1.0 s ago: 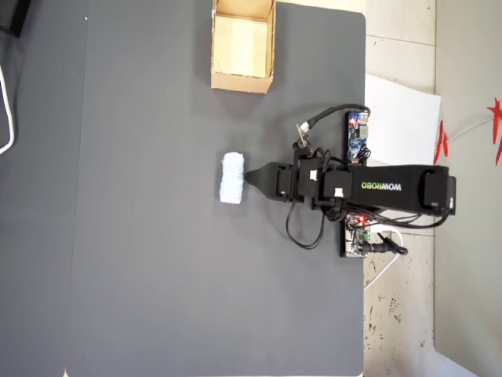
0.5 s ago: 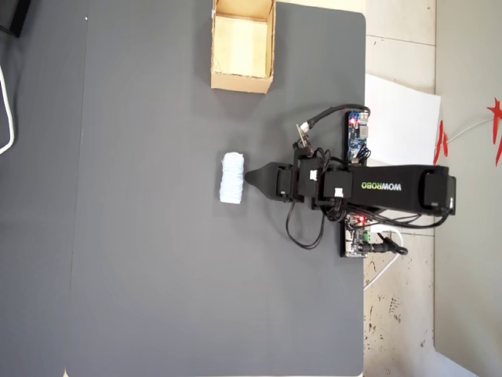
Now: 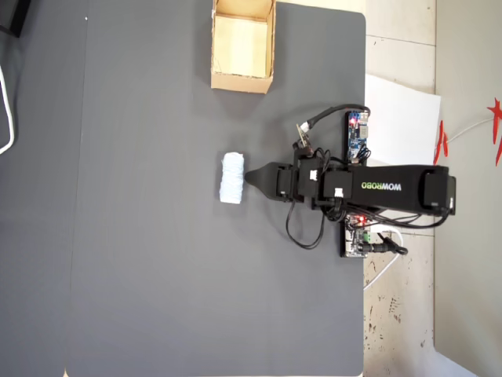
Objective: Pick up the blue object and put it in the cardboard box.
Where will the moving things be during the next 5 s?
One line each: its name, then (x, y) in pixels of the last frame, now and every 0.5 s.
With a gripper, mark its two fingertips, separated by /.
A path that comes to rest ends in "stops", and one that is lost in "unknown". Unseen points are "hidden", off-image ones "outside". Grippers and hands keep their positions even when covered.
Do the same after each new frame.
light blue yarn spool: (232, 178) (232, 178) (232, 178) (232, 178) (232, 178) (232, 178) (236, 174) (226, 152) (233, 101) (240, 64) (244, 45)
gripper: (243, 178)/(237, 174) (243, 178)/(237, 174) (243, 179)/(237, 175) (243, 180)/(236, 176) (233, 183)/(219, 180) (222, 184)/(205, 180) (214, 183)/(202, 180) (198, 157)/(192, 152) (215, 92)/(215, 86) (225, 28)/(224, 18) (229, 13)/outside

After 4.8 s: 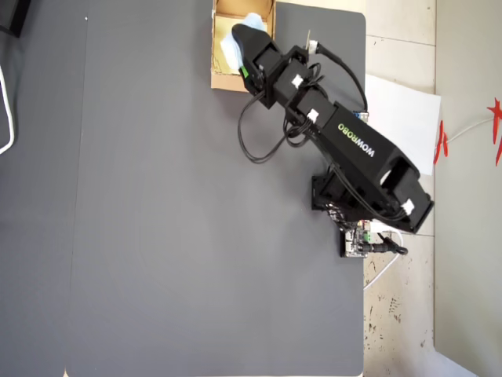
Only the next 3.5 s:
light blue yarn spool: (243, 42) (244, 51) stops
gripper: (225, 16)/(223, 4) (232, 13)/outside (217, 71)/(216, 60) (220, 138)/(219, 130) (235, 173)/(230, 168) (242, 177)/(236, 173) stops

